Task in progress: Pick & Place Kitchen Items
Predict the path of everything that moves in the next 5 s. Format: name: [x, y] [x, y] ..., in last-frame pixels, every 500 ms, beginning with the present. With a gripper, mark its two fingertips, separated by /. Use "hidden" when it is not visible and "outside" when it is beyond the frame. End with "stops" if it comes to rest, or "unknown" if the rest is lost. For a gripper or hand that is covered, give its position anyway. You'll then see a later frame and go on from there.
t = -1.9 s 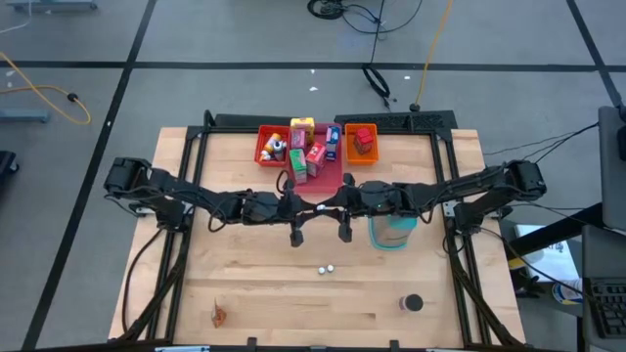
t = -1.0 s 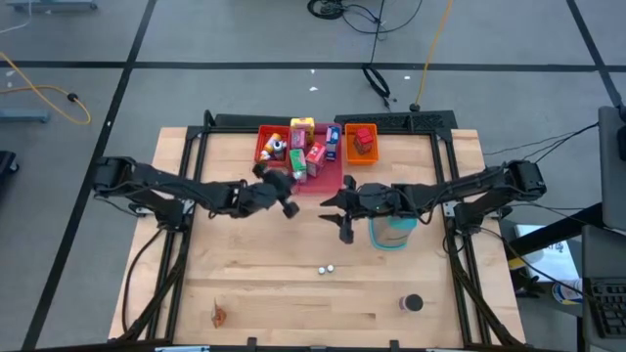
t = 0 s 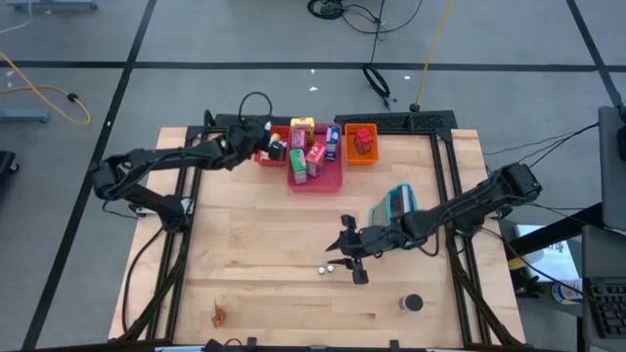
small dark bottle with white cap: [331, 269] [331, 269] [331, 269] [331, 269] [330, 269] [328, 268] [319, 264] [318, 263] [319, 264] hidden hidden
small dark bottle with white cap: [322, 271] [322, 271] [322, 271] [322, 271] [322, 271] [318, 271] [301, 274] stops
robot's right gripper: [328, 262]/[326, 252] [329, 266]/[327, 255] [333, 265]/[332, 255] [333, 272]/[331, 262] [330, 274]/[329, 264] [329, 272]/[329, 269] [328, 271]/[328, 269] [323, 274]/[321, 263] [320, 272]/[318, 261] stops

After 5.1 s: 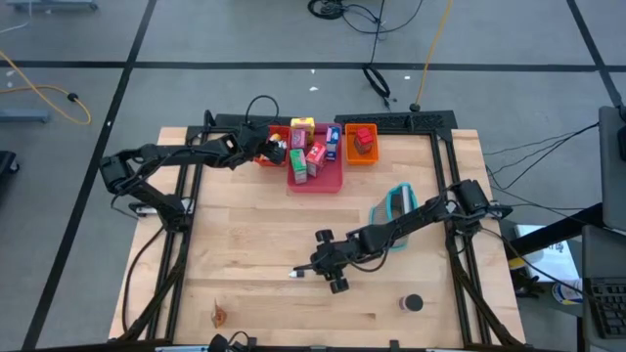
robot's right gripper: [316, 274]/[313, 264] [320, 277]/[316, 267] [323, 275]/[319, 265] [331, 270]/[328, 260] [338, 265]/[337, 260] [337, 261]/[337, 260] [331, 260]/[331, 256] [335, 250]/[334, 245] [343, 219]/[343, 211] [341, 198]/[342, 190] [339, 191]/[340, 183]

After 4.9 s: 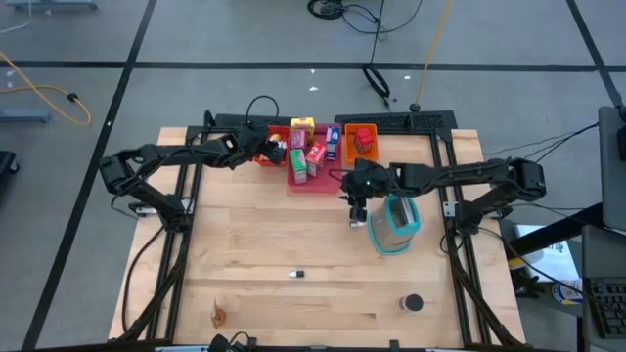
robot's left gripper: [266, 138]/[274, 143] [266, 138]/[274, 143] [266, 138]/[274, 143] [267, 139]/[275, 143] [267, 139]/[275, 144] [267, 139]/[275, 144] [267, 139]/[275, 144] [267, 139]/[275, 144] [272, 139]/[279, 144] [288, 157]/[290, 166] [302, 185]/[304, 194]
robot's right gripper: [338, 195]/[339, 187] [345, 182]/[346, 174] [347, 186]/[347, 178] [349, 212]/[348, 203] [352, 224]/[351, 216] [354, 226]/[353, 219] [355, 231]/[354, 224] [350, 226]/[350, 222] [331, 218]/[330, 215] [316, 202]/[316, 198] [313, 194]/[313, 190]

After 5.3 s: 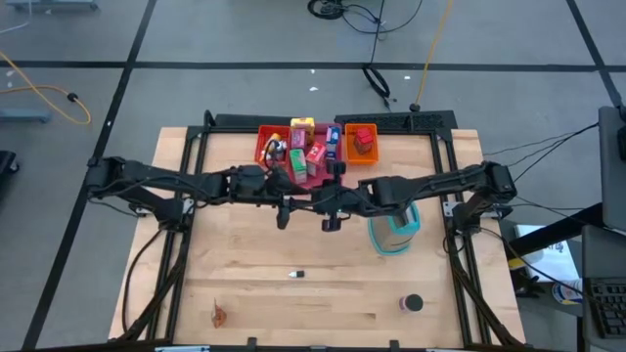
small dark bottle with white cap: hidden hidden hidden hidden hidden hidden hidden hidden [295, 183] [269, 154] [268, 136]
robot's left gripper: [310, 193]/[312, 202] [315, 194]/[317, 203] [314, 196]/[316, 206] [313, 198]/[314, 209] [311, 202]/[312, 213] [312, 203]/[312, 210] [312, 206]/[312, 208] [311, 205]/[311, 206] [301, 191]/[301, 192] [269, 147]/[270, 148] [264, 133]/[265, 133]
robot's right gripper: [313, 194]/[313, 190] [310, 199]/[311, 195] [313, 200]/[313, 196] [314, 205]/[315, 201] [312, 206]/[312, 202] [312, 206]/[312, 202] [312, 208]/[312, 204] [315, 208]/[315, 199] [323, 201]/[324, 192] stops

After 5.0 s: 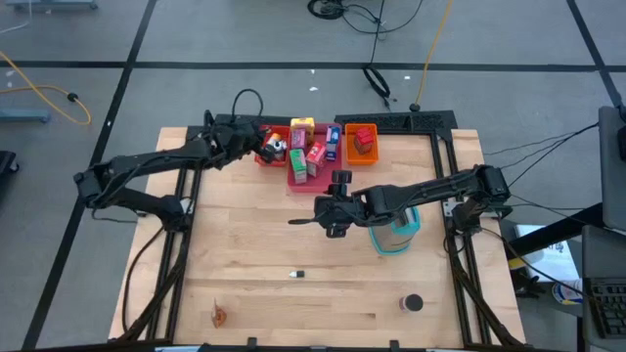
small dark bottle with white cap: [268, 136] [271, 140] hidden hidden [266, 154] stops
robot's left gripper: [264, 133]/[265, 133] [269, 139]/[270, 139] [267, 138]/[274, 142] [264, 138]/[272, 144] [269, 171]/[273, 180] [279, 226]/[280, 238] [292, 261]/[292, 273] [297, 268]/[297, 280] [295, 268]/[296, 277] [292, 269]/[293, 271] [276, 236]/[277, 238]

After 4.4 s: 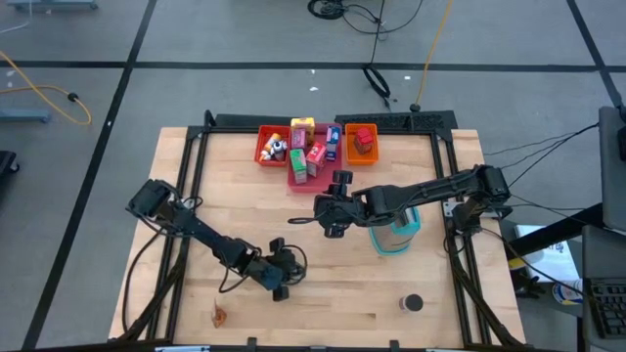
robot's left gripper: [294, 271]/[295, 273] [279, 244]/[280, 246] [272, 200]/[273, 203] [262, 163]/[265, 165] [261, 141]/[263, 142] [264, 141]/[266, 142] [267, 141]/[270, 142] [267, 140]/[271, 142] [267, 140]/[275, 145] [258, 151]/[266, 158] [249, 198]/[252, 209]

